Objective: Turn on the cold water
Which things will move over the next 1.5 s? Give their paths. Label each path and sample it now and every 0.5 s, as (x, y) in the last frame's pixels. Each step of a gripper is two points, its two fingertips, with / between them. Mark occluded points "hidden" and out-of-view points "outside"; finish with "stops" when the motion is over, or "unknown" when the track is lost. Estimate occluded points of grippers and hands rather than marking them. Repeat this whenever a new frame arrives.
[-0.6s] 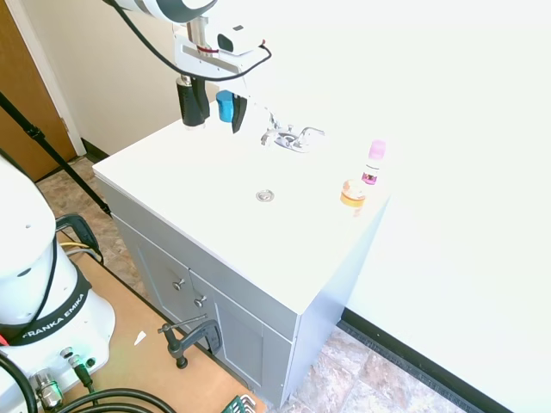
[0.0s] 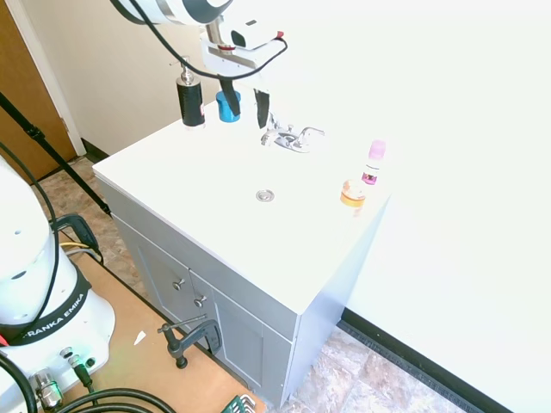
robot gripper: (237, 115)/(262, 128) (274, 119)/(297, 132) (312, 123)/(333, 135) (322, 132)/(342, 144)

